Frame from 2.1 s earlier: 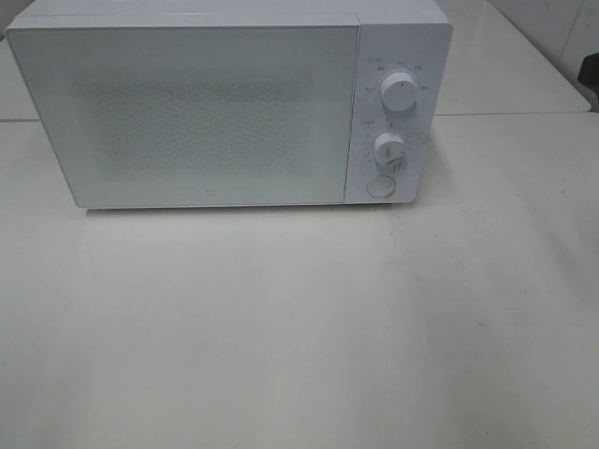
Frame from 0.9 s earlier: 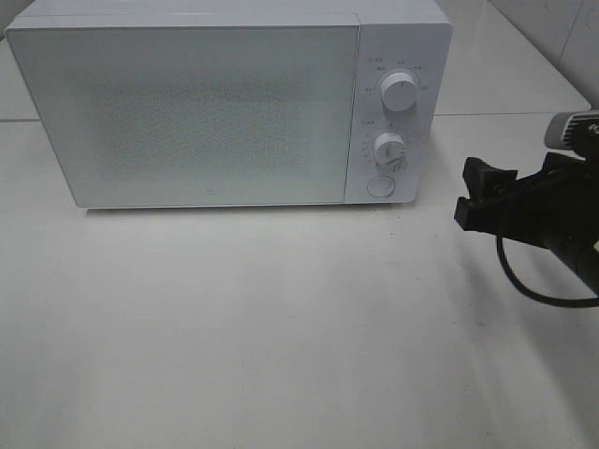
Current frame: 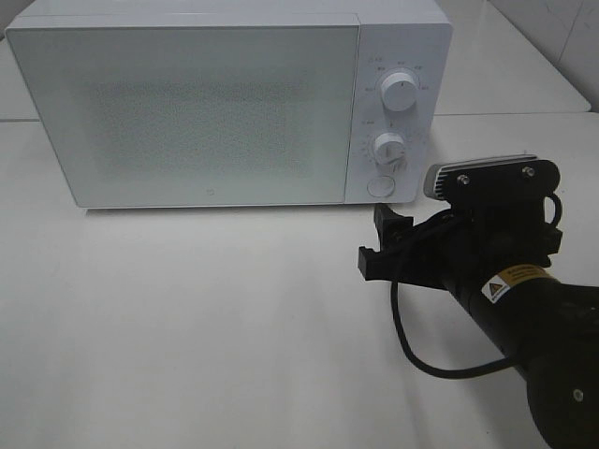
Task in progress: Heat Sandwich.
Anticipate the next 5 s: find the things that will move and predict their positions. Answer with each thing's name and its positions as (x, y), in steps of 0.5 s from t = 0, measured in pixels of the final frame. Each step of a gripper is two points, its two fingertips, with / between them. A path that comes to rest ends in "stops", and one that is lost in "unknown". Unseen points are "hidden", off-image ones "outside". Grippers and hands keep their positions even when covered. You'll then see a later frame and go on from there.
white microwave door: (197, 116) (197, 116) (197, 116) (197, 116) (197, 116) (197, 116) (197, 116) (197, 116) (194, 122) (188, 136) (146, 173)
right gripper: (376, 209)/(384, 205) (385, 191)/(392, 186) (402, 189)/(404, 182) (416, 214)/(417, 207) (411, 214)/(412, 207) (402, 206)/(402, 198) (393, 198)/(393, 191) (385, 194)/(385, 187) (380, 190)/(380, 184) stops

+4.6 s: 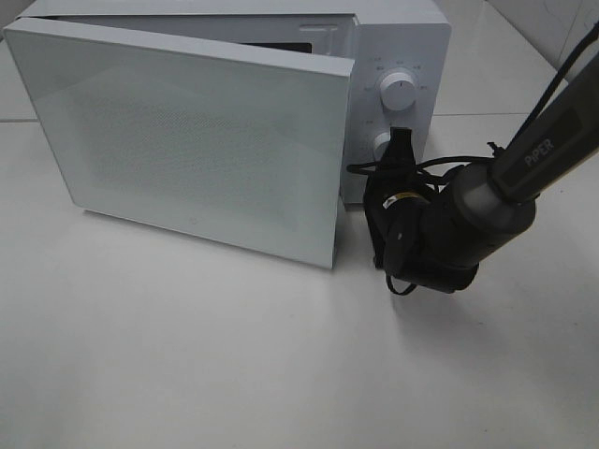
white microwave door: (187, 138) (135, 182) (104, 208) stops
right gripper: (376, 189)/(376, 182) (376, 189)/(376, 182) (377, 187)/(377, 181) (374, 191)/(376, 185) (368, 204)/(371, 198) (376, 255)/(380, 250) (393, 333)/(398, 327) (412, 298)/(435, 293) (398, 301)/(413, 285) (394, 278)/(430, 265) (388, 253)/(443, 244)

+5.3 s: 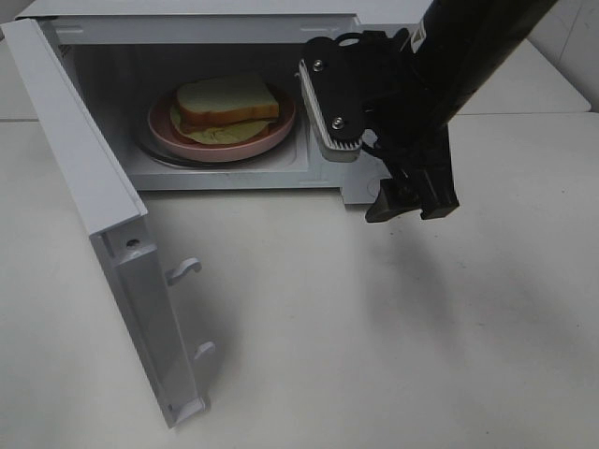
pink plate with sandwich: (222, 120) (222, 120) (222, 120) (222, 120) (222, 120) (222, 120) (229, 109) (230, 113) (217, 117) (211, 122) (217, 140)
right gripper: (367, 219)/(421, 212) (300, 190)/(342, 185) (262, 182)/(292, 178) (247, 182)/(273, 173) (241, 177)/(263, 158) (244, 167)/(259, 148) (247, 163)/(257, 151) (246, 169)/(255, 158) (247, 174)/(255, 162) (256, 179)/(262, 166) (272, 190)/(278, 178)

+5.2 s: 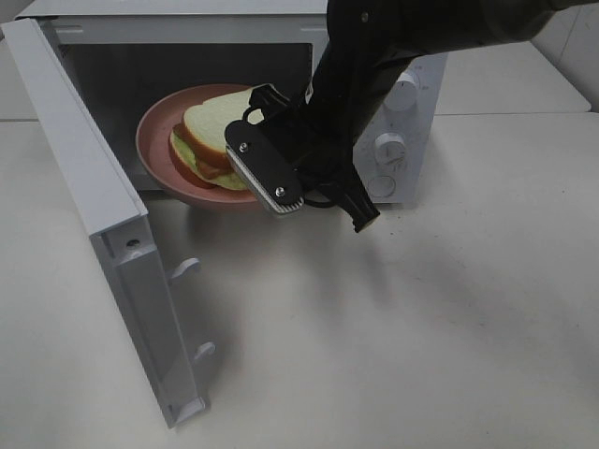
pink plate with sandwich: (220, 147) (256, 166) (306, 178) (376, 205) (455, 213) (549, 215) (578, 226) (597, 235) (597, 244) (597, 256) (597, 269)
right gripper: (279, 195)/(285, 182) (320, 212)/(326, 200) (377, 224)/(382, 213) (453, 252)/(459, 241) (522, 271)/(528, 259) (558, 299)/(562, 286) (569, 290)/(575, 278) (576, 281)/(585, 270) (573, 279)/(583, 269) (566, 286)/(577, 276) (559, 293)/(571, 283)

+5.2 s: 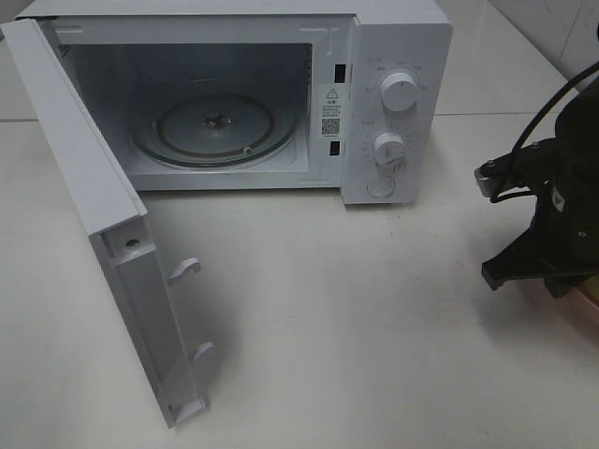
right gripper: (556, 296)/(569, 286) (535, 293)/(549, 282) (535, 294)/(549, 282) (516, 298)/(560, 279) (516, 288)/(587, 259) (530, 240)/(597, 211) (568, 208)/(597, 182) outside outside outside outside

